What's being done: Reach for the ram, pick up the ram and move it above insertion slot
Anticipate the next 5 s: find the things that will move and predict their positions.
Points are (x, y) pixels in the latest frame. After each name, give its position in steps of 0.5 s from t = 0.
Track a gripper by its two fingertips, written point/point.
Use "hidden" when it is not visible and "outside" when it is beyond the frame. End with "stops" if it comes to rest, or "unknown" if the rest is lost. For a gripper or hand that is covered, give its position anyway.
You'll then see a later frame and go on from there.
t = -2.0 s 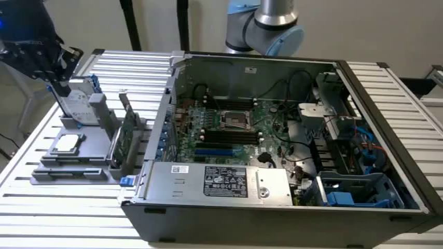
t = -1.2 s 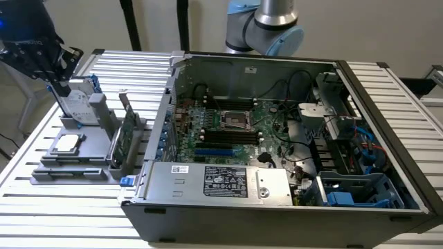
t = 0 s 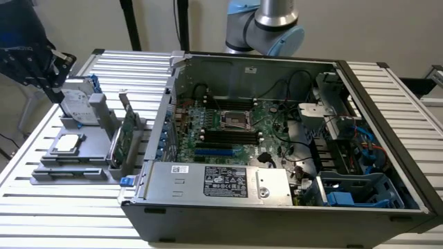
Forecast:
gripper: (63, 99)/(63, 99) (56, 104)/(55, 104) (49, 107)/(49, 107) (45, 110)/(44, 110) stops

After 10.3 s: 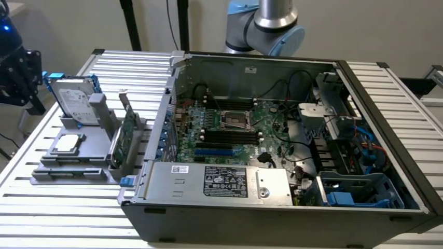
gripper: (40, 114)/(40, 114) (40, 114)/(40, 114) (43, 111)/(38, 117) (45, 109)/(36, 122) (46, 114)/(38, 128) (47, 120)/(39, 134) (48, 125)/(40, 139) (49, 129)/(42, 143) (51, 133)/(44, 148) (53, 137)/(46, 151) (55, 140)/(48, 154)

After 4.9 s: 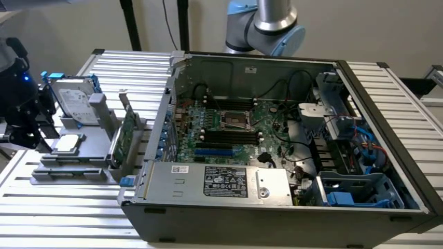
gripper: (54, 140)/(48, 154) (56, 143)/(50, 157) (58, 146)/(52, 160) (60, 149)/(54, 163) (63, 152)/(57, 166) (64, 156)/(59, 170) (67, 160)/(61, 174) (69, 163)/(64, 177) (71, 165)/(66, 179) stops

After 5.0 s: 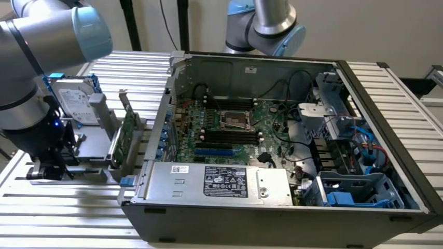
green RAM stick: (70, 174) (70, 174) (70, 174) (70, 174) (70, 174) (70, 174) (70, 174) (69, 173) (68, 171) (64, 168) (61, 164)
gripper: (73, 168)/(68, 182) (73, 168)/(69, 182) (73, 172)/(71, 179) (72, 175)/(71, 177) (72, 175)/(72, 177) (73, 175)/(72, 177) (73, 175)/(72, 177) (72, 174)/(72, 176) (71, 173)/(71, 174) (70, 170)/(69, 172) (67, 167)/(66, 168)

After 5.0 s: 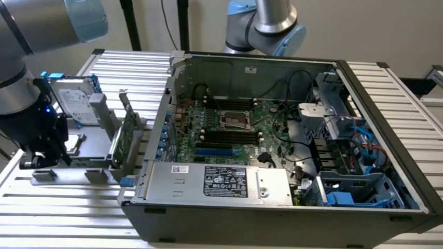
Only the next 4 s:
green RAM stick: (61, 164) (57, 158) (55, 151) (53, 144) (51, 137) (51, 129) (53, 121) (58, 115) (64, 111)
gripper: (67, 167)/(66, 168) (62, 160)/(62, 162) (58, 153)/(58, 155) (56, 146)/(56, 147) (58, 138)/(57, 139) (60, 129)/(59, 131) (63, 121)/(63, 123) (69, 115)/(68, 117) (76, 111)/(75, 112)

